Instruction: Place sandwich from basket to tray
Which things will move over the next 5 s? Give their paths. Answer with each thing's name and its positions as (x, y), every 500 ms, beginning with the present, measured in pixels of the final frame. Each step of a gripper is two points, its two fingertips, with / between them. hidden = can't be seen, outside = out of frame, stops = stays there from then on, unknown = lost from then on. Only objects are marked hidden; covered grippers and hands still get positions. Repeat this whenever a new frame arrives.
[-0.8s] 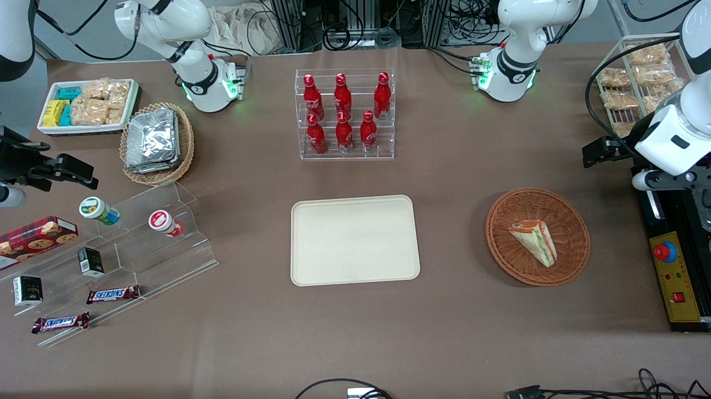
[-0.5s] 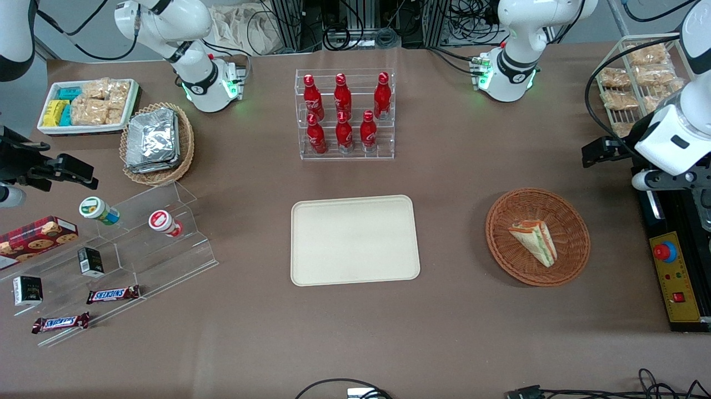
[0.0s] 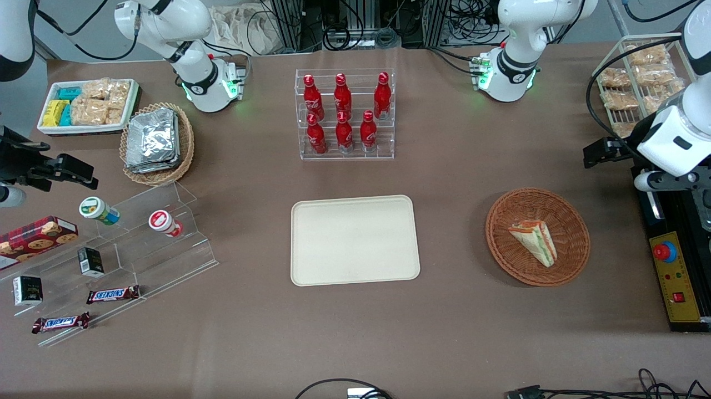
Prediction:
wrapped triangular sandwich: (534, 241) (534, 241) (534, 241) (534, 241) (534, 241) (532, 239) (476, 230) (428, 227) (405, 229) hidden (402, 236)
gripper: (587, 164)/(633, 162) (581, 192)/(619, 180) (551, 239)/(580, 220) (528, 249)/(552, 231) (521, 244)/(542, 229) (529, 237)/(537, 231) (491, 225)/(498, 222) (421, 218)/(429, 218) (401, 225)/(407, 225) (396, 230)/(408, 230) (390, 237)/(420, 236)

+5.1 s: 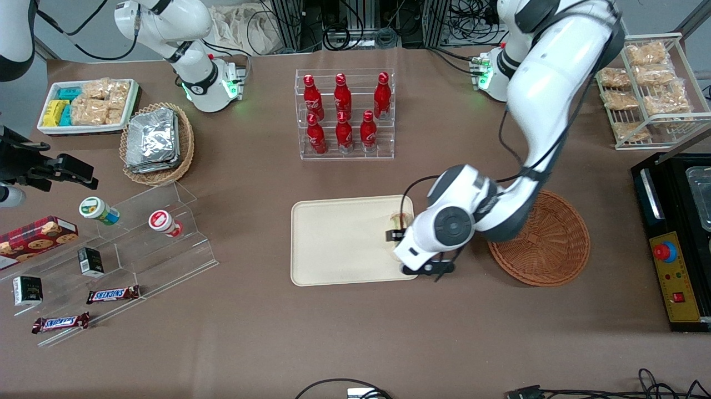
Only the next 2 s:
gripper: (397, 238)/(428, 236) (490, 213)/(530, 210) (577, 164)/(624, 160) (584, 157)/(629, 151) (577, 152)/(622, 147)

